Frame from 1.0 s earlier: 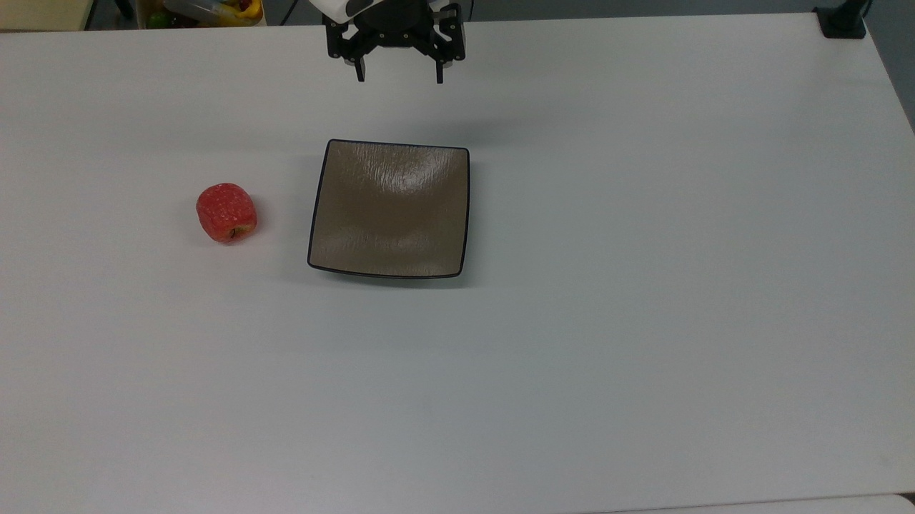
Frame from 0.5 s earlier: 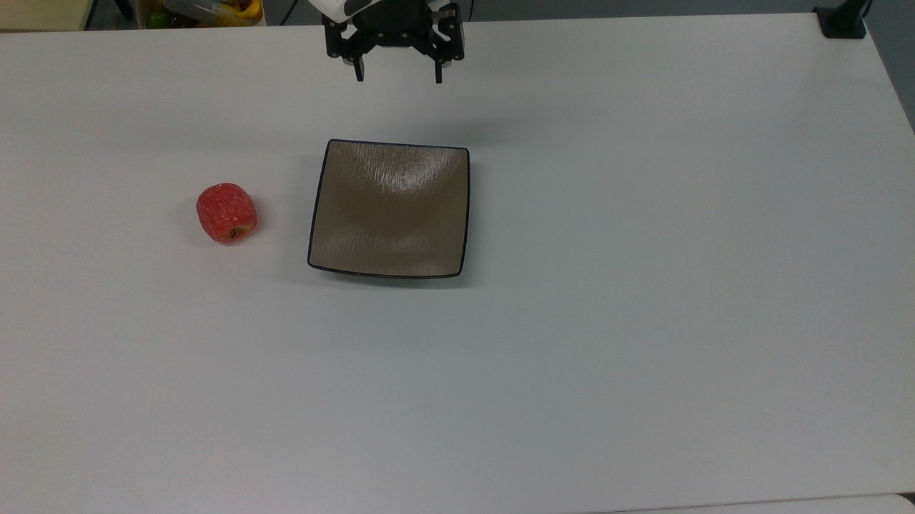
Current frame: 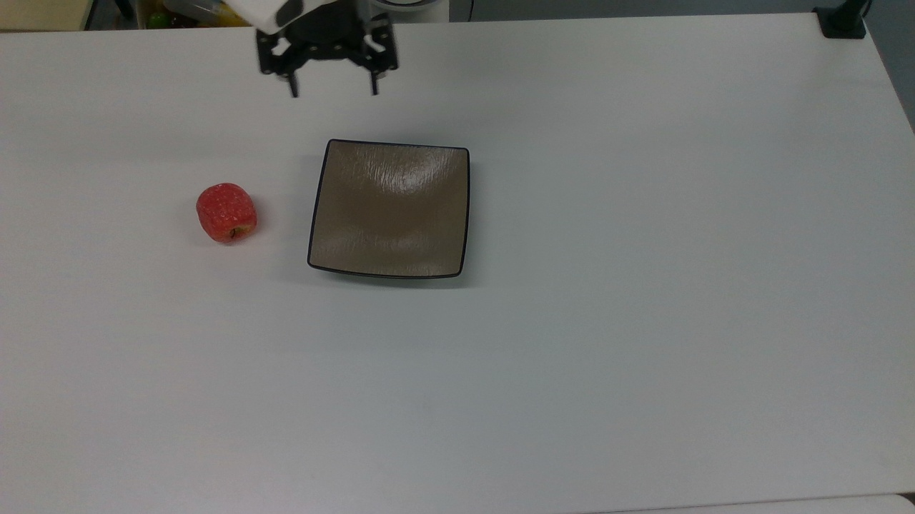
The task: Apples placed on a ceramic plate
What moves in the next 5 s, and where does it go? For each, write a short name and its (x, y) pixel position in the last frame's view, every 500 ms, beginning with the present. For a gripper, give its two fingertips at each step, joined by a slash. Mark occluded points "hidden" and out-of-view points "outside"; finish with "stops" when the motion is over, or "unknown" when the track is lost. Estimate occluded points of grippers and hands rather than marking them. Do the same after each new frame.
red apple: (226, 213) (226, 213) (226, 213) (226, 213) (224, 214) (221, 214) (229, 209) (303, 180) (369, 176) (394, 188) (398, 196)
gripper: (298, 92)/(371, 90) (210, 138)/(281, 140) (194, 171)/(260, 161) (192, 201)/(255, 186) (193, 216)/(253, 200) (191, 216)/(236, 204) (190, 215)/(240, 207) (274, 174)/(326, 169) (354, 170)/(402, 166) (351, 174)/(416, 167) (348, 167)/(415, 163)

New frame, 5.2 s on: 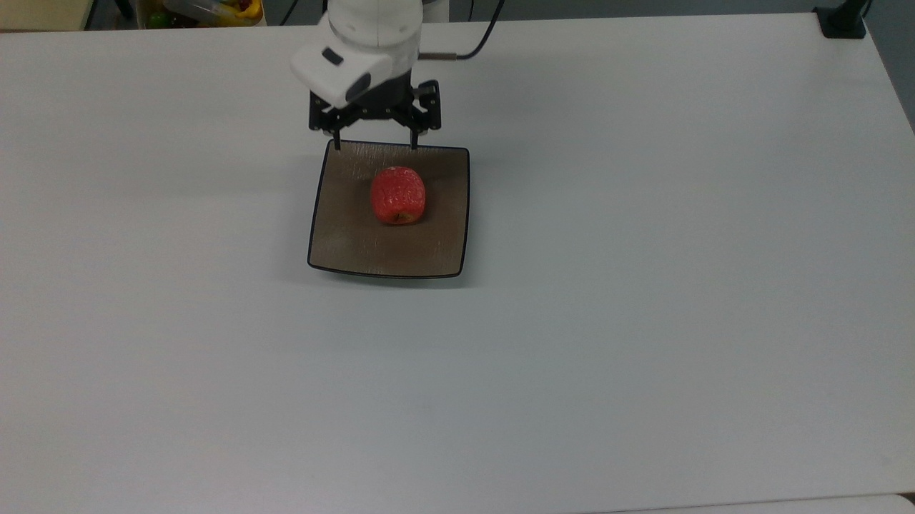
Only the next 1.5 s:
gripper: (341, 144)/(410, 145) (342, 99)/(415, 112) (348, 90)/(421, 102) (356, 83)/(429, 91)

